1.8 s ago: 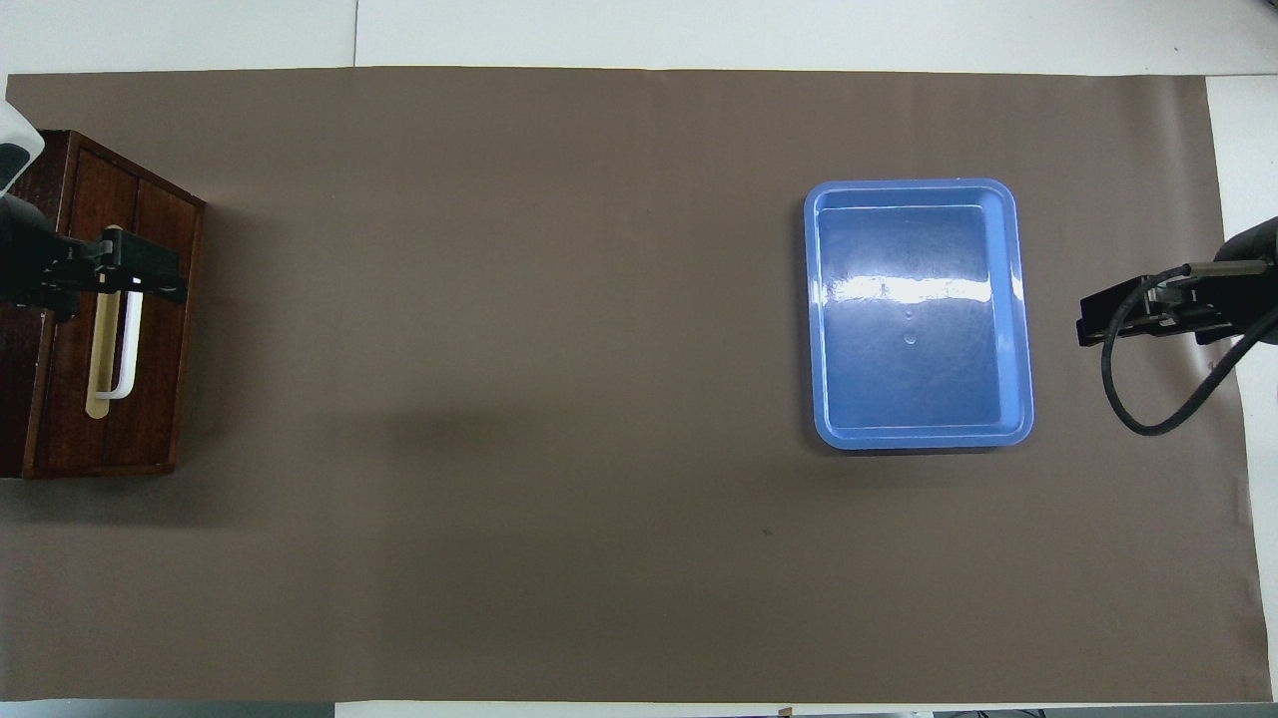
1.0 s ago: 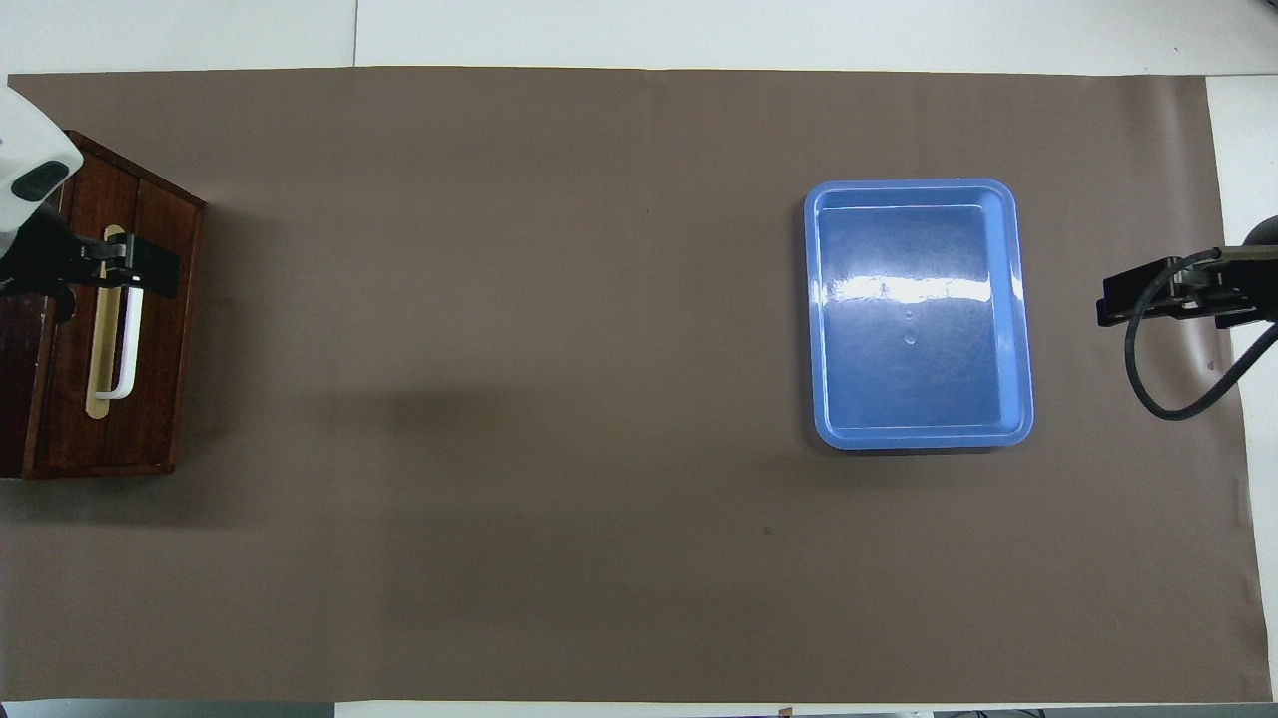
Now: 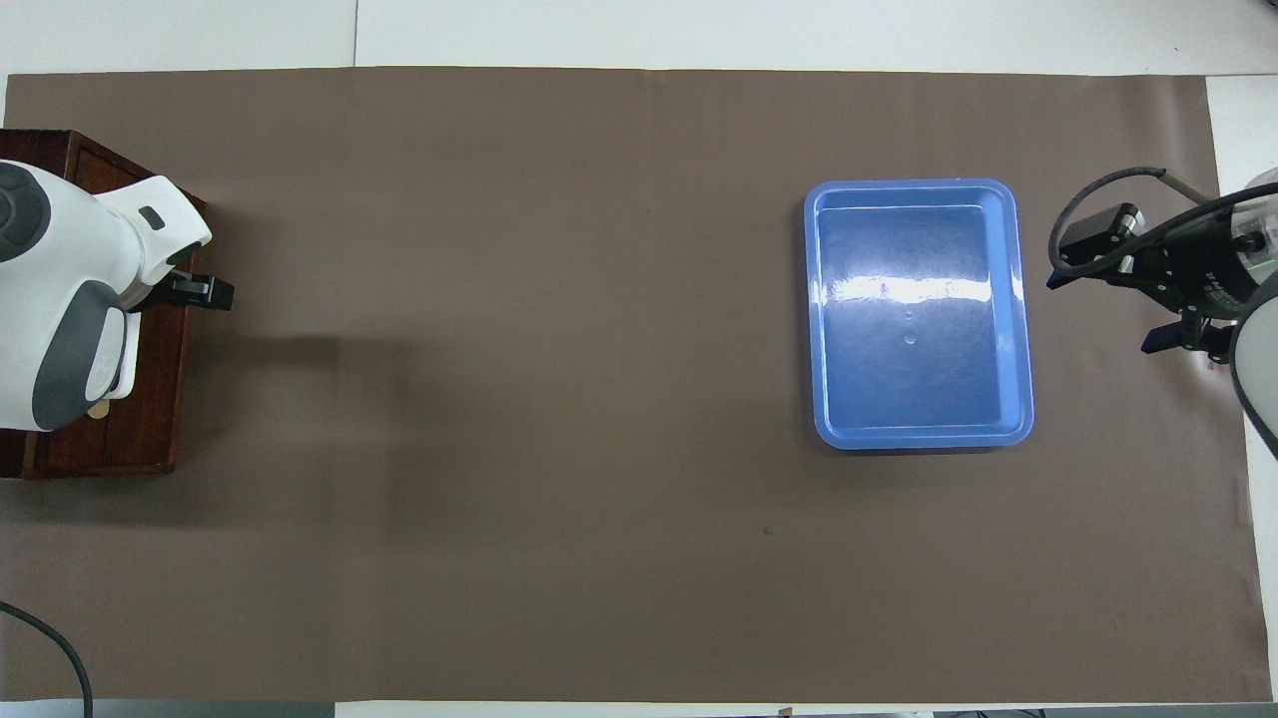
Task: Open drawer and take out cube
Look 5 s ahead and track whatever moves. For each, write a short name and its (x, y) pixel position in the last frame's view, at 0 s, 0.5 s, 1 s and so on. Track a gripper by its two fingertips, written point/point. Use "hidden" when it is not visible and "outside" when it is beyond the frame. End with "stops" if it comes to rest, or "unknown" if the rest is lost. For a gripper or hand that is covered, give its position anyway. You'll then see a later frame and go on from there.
wooden drawer with white handle: (52, 315) (52, 315) (106, 313) (129, 313) (148, 315) stops
robot's left gripper: (206, 296)/(116, 282) (229, 287)/(139, 280) (316, 277)/(230, 280) (339, 281)/(254, 284) (359, 285)/(276, 289) (367, 267)/(281, 283) (236, 207)/(154, 260) (73, 186)/(48, 276) (122, 229)/(121, 310) (139, 254)/(141, 332) (147, 272)/(149, 320)
robot's right gripper: (1147, 337)/(1058, 279) (1094, 357)/(1032, 273) (1003, 335)/(966, 243) (965, 330)/(930, 238) (974, 335)/(938, 244) (936, 289)/(903, 197) (864, 267)/(837, 177) (861, 256)/(838, 166) (868, 253)/(846, 162) (868, 253)/(845, 162) (840, 261)/(816, 172)

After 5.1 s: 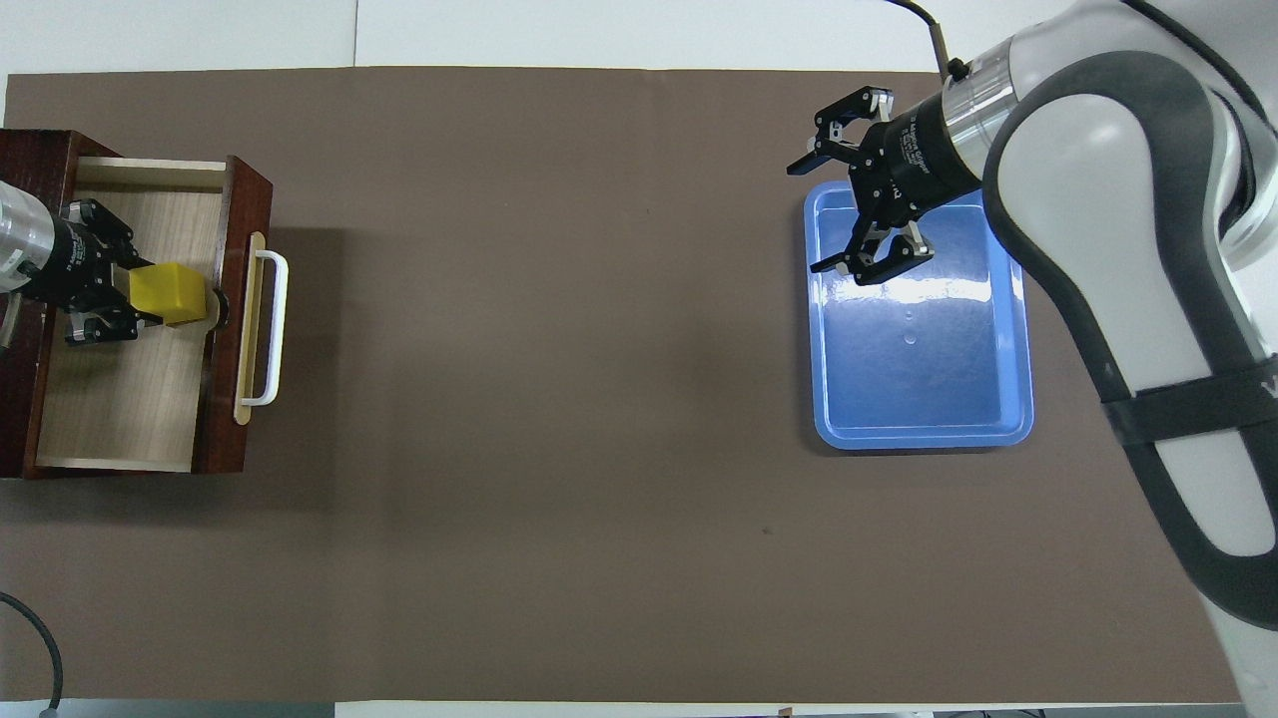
yellow cube: (168, 293) (211, 260) (321, 261) (468, 292) (539, 293) stops
robot's left gripper: (147, 271)/(149, 316) (111, 223)/(112, 274) (290, 235)/(293, 284) (448, 278)/(460, 326) (515, 274)/(524, 325) (511, 258)/(523, 308) stops
robot's right gripper: (818, 263)/(795, 173) (758, 274)/(737, 186) (777, 265)/(759, 177) (730, 288)/(710, 202) (705, 304)/(682, 219) (695, 305)/(670, 222) (666, 304)/(639, 222) (632, 289)/(604, 209) (595, 319)/(563, 239) (591, 319)/(562, 239) (585, 315)/(559, 237)

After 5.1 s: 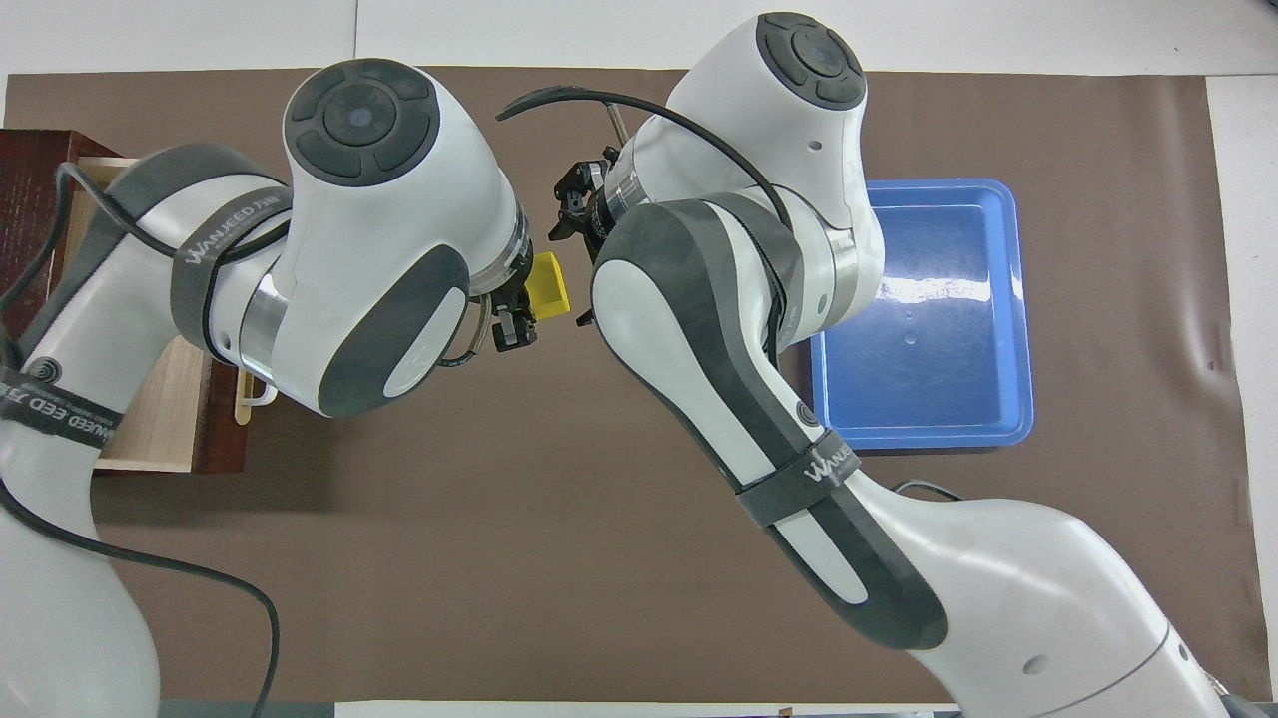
wooden drawer with white handle: (152, 315) (152, 315) (152, 315) (152, 315) (152, 315) (152, 315) (152, 315) (135, 314) (96, 311) (52, 315) (52, 315)
yellow cube: (539, 287) (539, 287) (539, 287) (541, 287) (546, 277) (594, 244) (831, 168) (939, 210) (978, 243) (956, 289) (947, 313)
robot's left gripper: (509, 266)/(521, 315) (508, 266)/(521, 315) (508, 266)/(520, 314) (508, 268)/(520, 317) (489, 246)/(510, 325) (355, 210)/(372, 293) (287, 239)/(287, 320) (251, 252)/(247, 331) (178, 243)/(167, 323) (106, 250)/(87, 330) (98, 242)/(83, 324)
robot's right gripper: (584, 315)/(558, 237) (578, 315)/(553, 237) (560, 325)/(537, 251) (553, 309)/(539, 260) (558, 300)/(544, 249) (601, 264)/(590, 213) (859, 181)/(855, 132) (964, 240)/(961, 196) (986, 265)/(982, 223) (964, 307)/(958, 267) (955, 337)/(947, 295)

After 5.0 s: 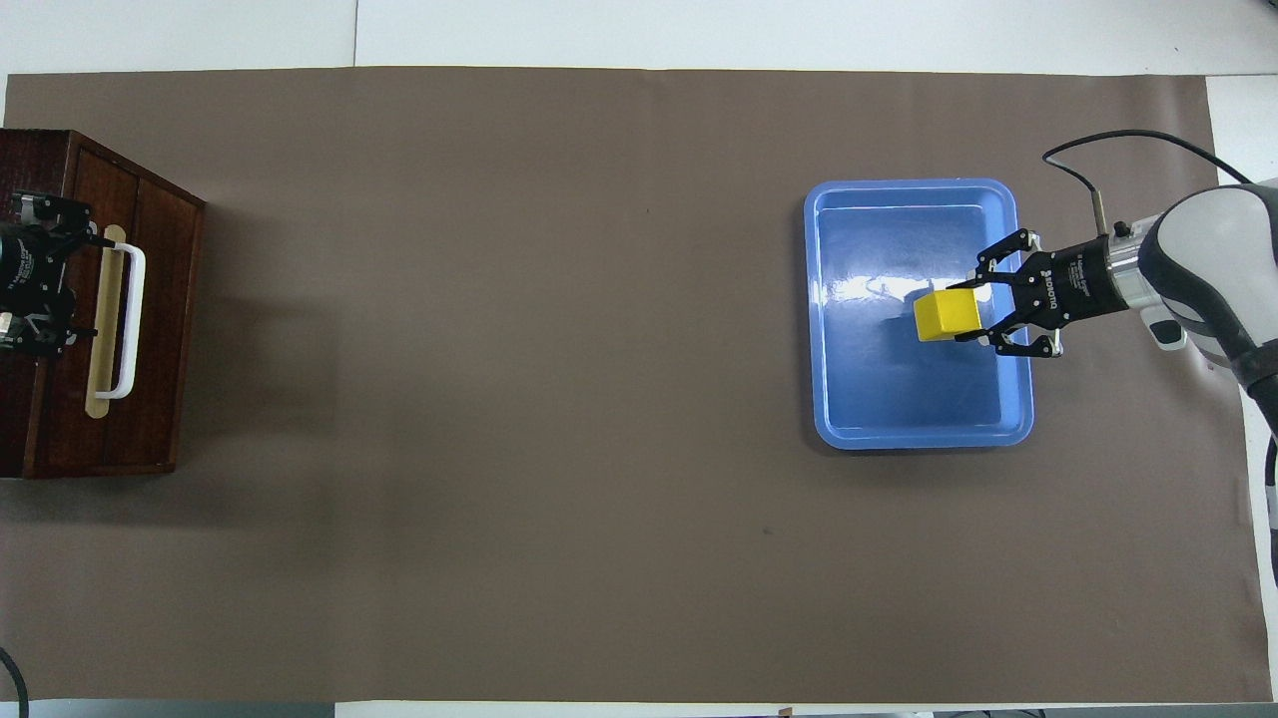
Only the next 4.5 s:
yellow cube: (946, 313) (960, 327) (965, 344) (965, 359) stops
robot's left gripper: (98, 243)/(83, 324) (154, 262)/(99, 342) (188, 315)/(91, 353) (210, 321)/(106, 339) (186, 319)/(81, 335) (178, 319)/(74, 335) stops
robot's right gripper: (956, 336)/(948, 294) (972, 350)/(964, 310) (973, 364)/(968, 322) (973, 380)/(968, 338) (970, 386)/(966, 345) (979, 393)/(973, 328) (1051, 372)/(1022, 293) (1165, 333)/(1080, 285) (1207, 334)/(1106, 325) (1208, 312)/(1106, 314)

